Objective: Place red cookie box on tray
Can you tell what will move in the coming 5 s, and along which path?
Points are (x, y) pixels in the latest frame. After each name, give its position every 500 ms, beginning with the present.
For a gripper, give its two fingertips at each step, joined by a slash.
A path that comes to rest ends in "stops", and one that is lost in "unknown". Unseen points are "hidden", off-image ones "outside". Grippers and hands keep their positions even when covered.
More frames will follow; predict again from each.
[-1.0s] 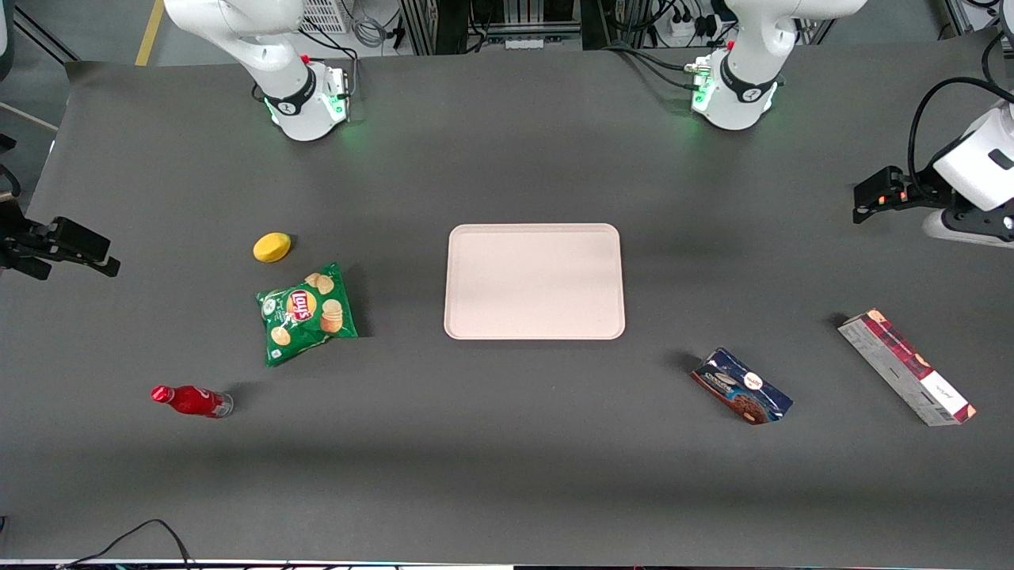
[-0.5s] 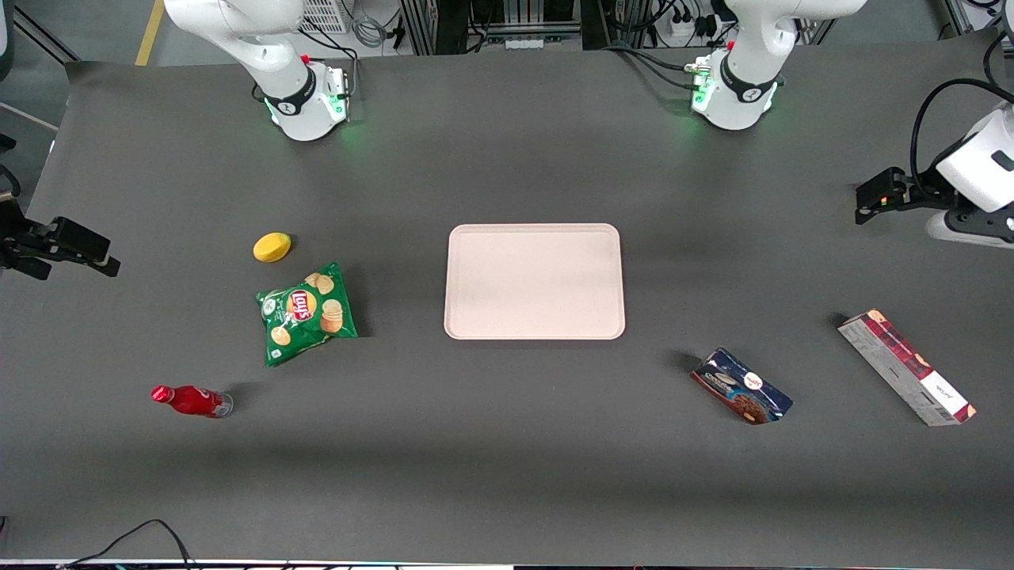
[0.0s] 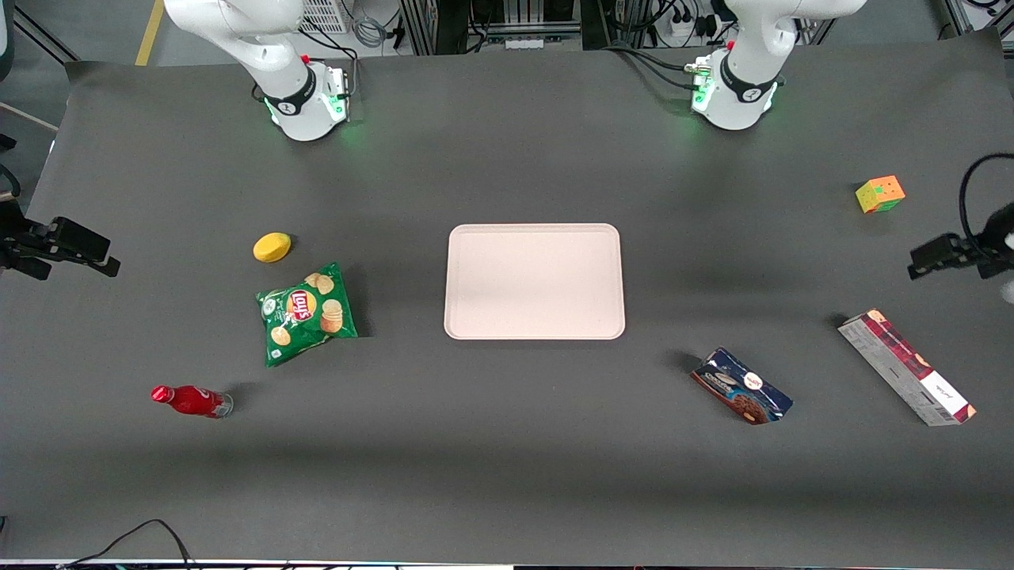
red cookie box: (906, 367) (906, 367) (906, 367) (906, 367) (906, 367) (901, 363) (860, 326) (820, 289) (763, 269) (694, 262) (632, 257)
gripper: (913, 274)/(977, 272) (933, 324)/(984, 311) (906, 348)/(950, 333) (894, 368)/(937, 353) (892, 374)/(933, 360) (898, 374)/(915, 370) (912, 360)/(924, 358) (853, 301)/(866, 303) (712, 251)/(725, 254) (653, 260)/(664, 263) (622, 260)/(633, 261)

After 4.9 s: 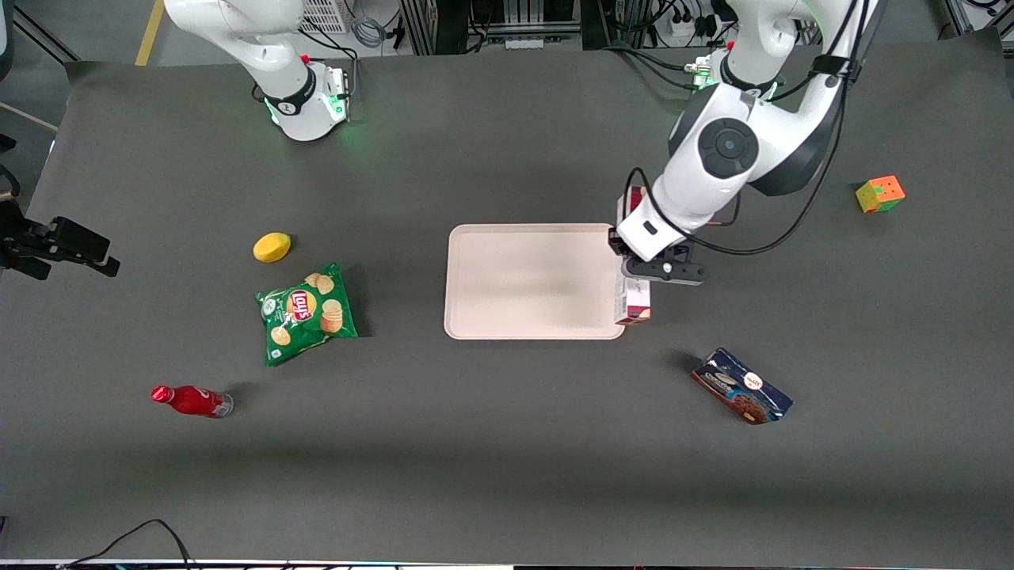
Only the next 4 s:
red cookie box: (634, 256) (622, 263) (607, 265) (601, 271) stops
gripper: (625, 259)/(636, 260) (614, 264)/(625, 264) (599, 267)/(609, 267) (594, 273)/(603, 273) (596, 279)/(606, 279) (587, 282)/(620, 282) (616, 292)/(664, 289) (737, 286)/(793, 284) (848, 234)/(912, 235)

